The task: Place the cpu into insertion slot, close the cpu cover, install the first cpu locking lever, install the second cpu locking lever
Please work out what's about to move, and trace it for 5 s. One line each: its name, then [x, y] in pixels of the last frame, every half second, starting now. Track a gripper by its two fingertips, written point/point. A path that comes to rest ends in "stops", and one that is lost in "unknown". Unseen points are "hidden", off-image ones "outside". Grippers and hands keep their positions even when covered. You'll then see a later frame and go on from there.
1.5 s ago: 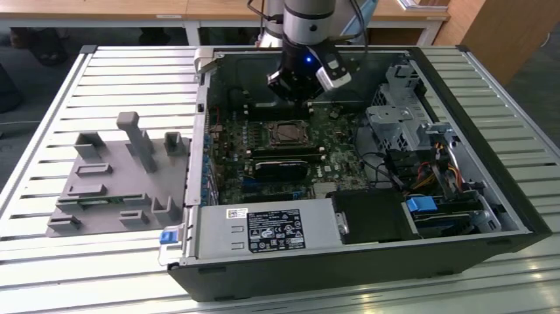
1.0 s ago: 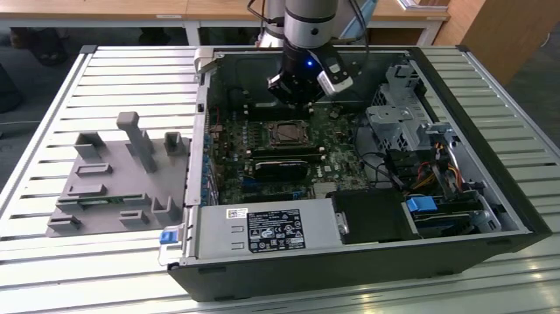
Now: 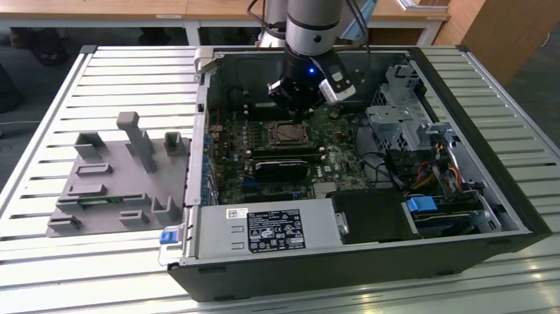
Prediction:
metal cpu locking lever: [303, 120] [303, 123] [303, 125] [304, 127] [304, 129] [304, 131] stops
gripper: [297, 123]/[297, 123] [298, 127]/[298, 127] [299, 129]/[298, 129] [299, 130]/[299, 130] [300, 134]/[299, 134] [299, 136]/[298, 136] [296, 137]/[295, 137] [294, 137]/[294, 138] [294, 139]/[294, 139] [292, 139]/[292, 139] [288, 139]/[288, 139]

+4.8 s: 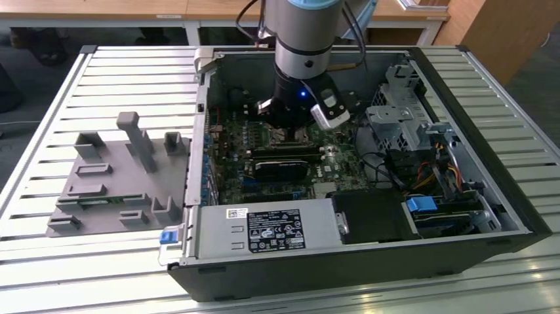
gripper: [290, 139]/[289, 139] [287, 140]/[287, 140] [287, 141]/[287, 141] [286, 143]/[285, 143] [282, 143]/[282, 143] [281, 144]/[281, 145] [280, 147]/[280, 147] [278, 147]/[278, 147] [276, 147]/[276, 147] stops

